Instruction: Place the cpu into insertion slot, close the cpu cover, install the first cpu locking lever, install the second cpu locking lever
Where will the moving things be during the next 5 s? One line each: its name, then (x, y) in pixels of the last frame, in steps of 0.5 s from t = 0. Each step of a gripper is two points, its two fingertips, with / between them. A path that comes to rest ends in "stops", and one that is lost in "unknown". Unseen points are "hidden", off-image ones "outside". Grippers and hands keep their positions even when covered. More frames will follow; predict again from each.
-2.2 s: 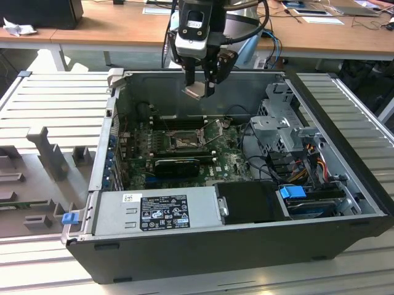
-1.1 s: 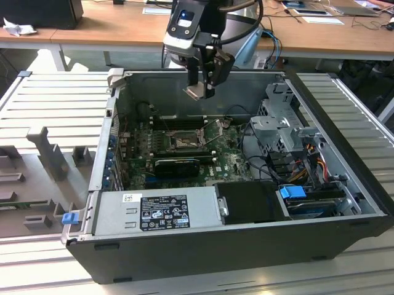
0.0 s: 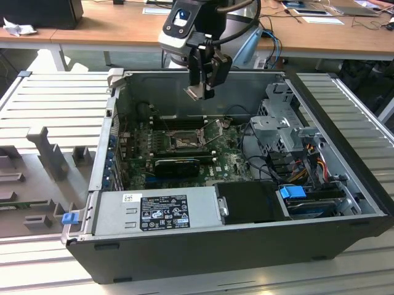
silver CPU chip: (198, 92) (198, 92) (198, 92) (199, 92) (199, 92) (200, 92) (200, 92) (200, 95) (199, 98) (198, 101) (198, 103)
gripper: (207, 98)/(196, 87) (207, 99)/(197, 87) (207, 99)/(197, 87) (207, 100)/(198, 87) (206, 100)/(199, 87) (206, 100)/(199, 88) (205, 101)/(199, 88) (204, 104)/(199, 91) (204, 107)/(199, 94) (203, 110)/(198, 97) (203, 111)/(198, 98)

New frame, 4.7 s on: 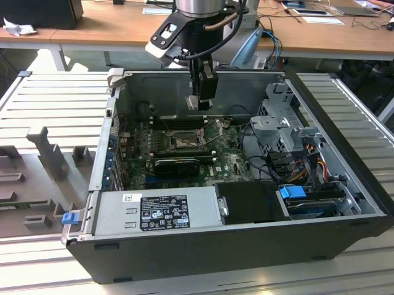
silver CPU chip: (198, 102) (198, 103) (198, 105) (198, 106) (198, 107) (198, 108) (198, 108) (198, 111) (198, 114) (198, 116) (197, 117)
gripper: (203, 110)/(198, 97) (203, 112)/(198, 99) (203, 114)/(198, 101) (203, 115)/(198, 102) (203, 115)/(198, 102) (202, 116)/(198, 103) (202, 116)/(198, 103) (202, 119)/(198, 106) (201, 123)/(198, 110) stops

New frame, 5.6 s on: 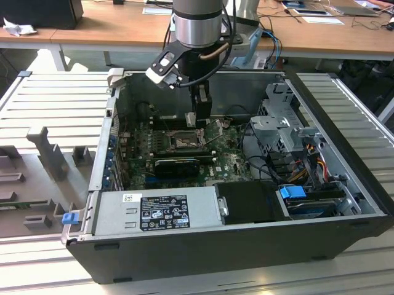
silver CPU chip: (197, 119) (197, 120) (197, 120) (197, 122) (197, 123) (196, 124) (196, 126) (195, 127) (194, 129) stops
gripper: (201, 128)/(198, 114) (201, 128)/(197, 115) (201, 129)/(197, 116) (200, 130)/(197, 117) (200, 132)/(197, 118) (200, 133)/(197, 119) (200, 134)/(197, 121) (198, 136)/(195, 123) (197, 138)/(195, 125) stops

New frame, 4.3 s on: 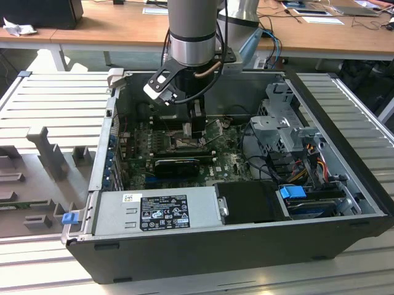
silver CPU chip: (194, 130) (194, 130) (193, 131) (192, 132) (189, 133) (187, 134) (185, 136) (185, 138) stops
gripper: (197, 138)/(195, 125) (197, 139)/(195, 126) (196, 139)/(194, 126) (196, 140)/(194, 127) (193, 142)/(191, 129) (190, 142)/(188, 130) (187, 144)/(185, 132) (187, 146)/(185, 133) stops

